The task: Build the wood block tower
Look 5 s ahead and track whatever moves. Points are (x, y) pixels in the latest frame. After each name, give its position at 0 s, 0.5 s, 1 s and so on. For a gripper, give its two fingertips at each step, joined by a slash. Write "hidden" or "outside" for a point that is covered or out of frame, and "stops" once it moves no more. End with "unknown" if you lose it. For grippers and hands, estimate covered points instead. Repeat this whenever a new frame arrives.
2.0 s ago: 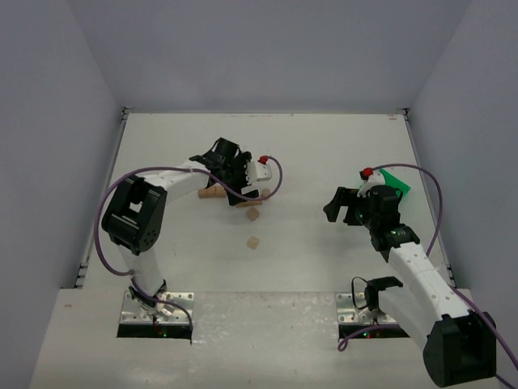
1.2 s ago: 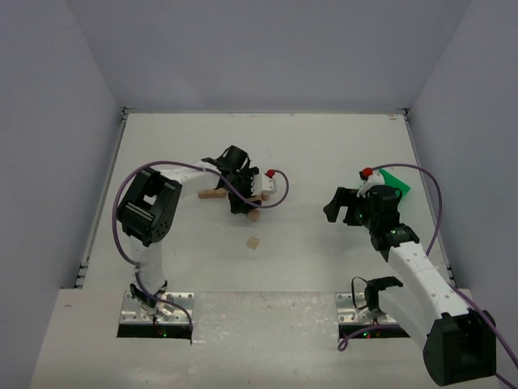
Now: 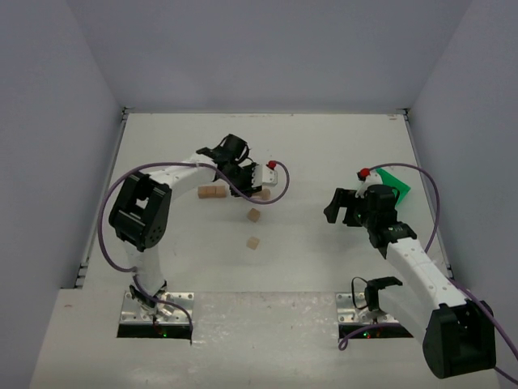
flat wooden plank: (250, 192) (225, 190) (212, 190) stops
robot's left gripper: (253, 188)/(252, 194) (222, 177)/(223, 183) (215, 183)/(215, 188) (215, 187)/(215, 193) (216, 185)/(216, 191) (216, 186)/(216, 191) (215, 185)/(215, 191) (215, 185)/(215, 191) (216, 186)/(215, 192) (216, 182)/(215, 195) (214, 180)/(214, 193)

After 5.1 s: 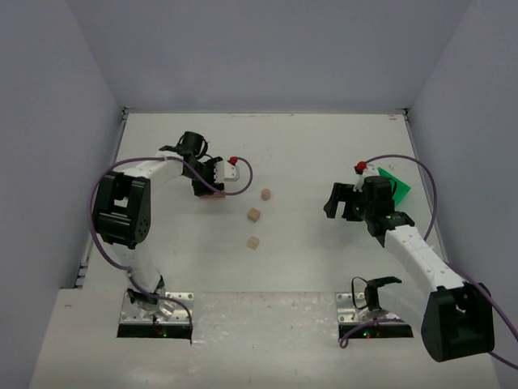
robot's left gripper: (214, 180)/(214, 192) (215, 175)/(214, 198) (231, 140)/(237, 167) (281, 145)/(293, 170) (329, 154)/(344, 180) (254, 209)/(276, 226) (247, 202)/(267, 212) (249, 211)/(264, 219) (253, 212)/(260, 216) (264, 189)/(269, 192) (286, 147)/(288, 154)
robot's right gripper: (325, 207)/(349, 210) (324, 206)/(349, 209) (323, 203)/(347, 205) (325, 212)/(348, 215) (332, 217)/(356, 222) (347, 215)/(371, 226) (344, 217)/(368, 229) stops

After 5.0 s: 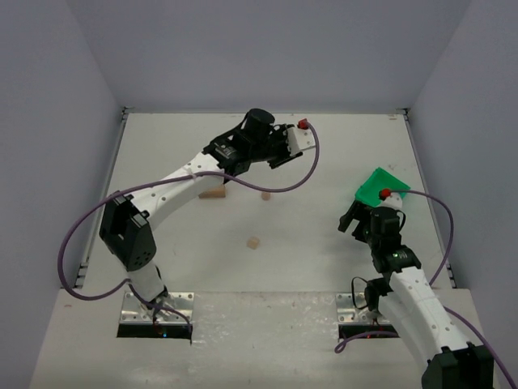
robot's left gripper: (292, 145)/(294, 152) (234, 162)/(234, 168) (207, 178)/(208, 184) (208, 181)/(208, 186) (209, 180)/(209, 186) (209, 181)/(209, 186) (210, 180)/(210, 186) (211, 181)/(211, 187) (211, 181)/(211, 188) (212, 181)/(212, 188) (213, 175)/(212, 192)
robot's right gripper: (341, 218)/(365, 228) (339, 218)/(363, 226) (334, 218)/(359, 224) (331, 216)/(356, 221) stops

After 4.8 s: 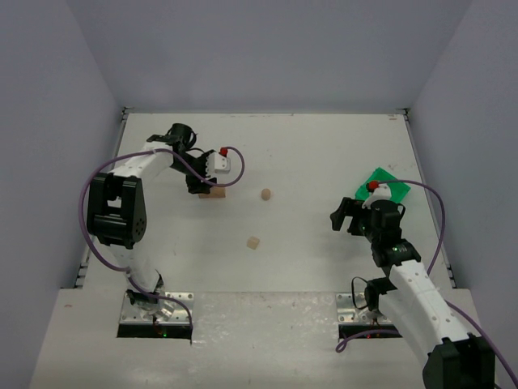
robot's left gripper: (212, 177)/(212, 191) (214, 173)/(214, 190) (214, 173)/(214, 190) (214, 172)/(214, 189) (213, 171)/(214, 188) (212, 171)/(212, 188) (216, 176)/(215, 193) (215, 173)/(216, 189) (216, 171)/(217, 188) (217, 169)/(217, 192) (215, 115)/(229, 141)
robot's right gripper: (331, 215)/(356, 219) (332, 215)/(356, 219) (332, 215)/(356, 219) (331, 215)/(356, 219) (331, 215)/(355, 219) (330, 215)/(355, 218) (330, 215)/(354, 218) (330, 215)/(354, 218) (329, 215)/(353, 218) (328, 216)/(352, 219) (311, 217)/(335, 215)

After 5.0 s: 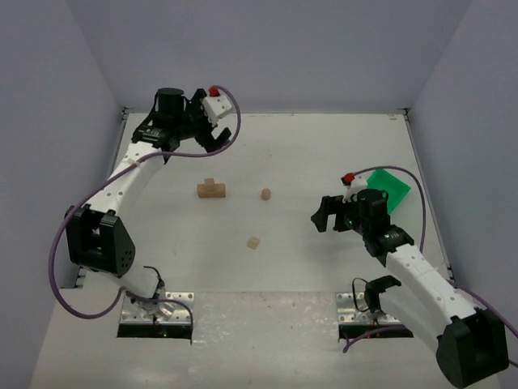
robot's left gripper: (215, 115)/(229, 141) (176, 144)/(204, 142) (152, 179)/(177, 165) (155, 179)/(180, 165) (157, 177)/(183, 164) (157, 176)/(182, 163) (154, 179)/(178, 165) (147, 192)/(170, 174) stops
robot's right gripper: (311, 217)/(335, 215) (265, 201)/(290, 191) (260, 197)/(276, 190) (262, 193)/(271, 190) (262, 192)/(270, 189) (263, 193)/(270, 190) (240, 182)/(245, 178) (203, 178)/(207, 173) stops

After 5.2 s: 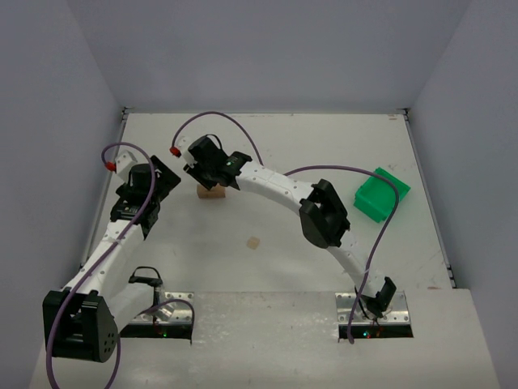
robot's left gripper: (150, 193)/(171, 175) (151, 193)/(173, 175) (154, 194)/(176, 178) (143, 195)/(164, 176) (137, 199)/(157, 178) (135, 198)/(156, 177) (136, 198)/(157, 177) (137, 197)/(157, 177) (136, 194)/(157, 174) (179, 186)/(203, 177) (240, 224)/(265, 232)
robot's right gripper: (203, 181)/(208, 175) (200, 185)/(211, 171) (206, 191)/(221, 169) (207, 190)/(222, 167) (208, 191)/(223, 169) (206, 190)/(221, 168) (204, 189)/(219, 167) (202, 189)/(217, 167) (206, 201)/(222, 176) (283, 210)/(309, 199) (322, 205)/(349, 209)

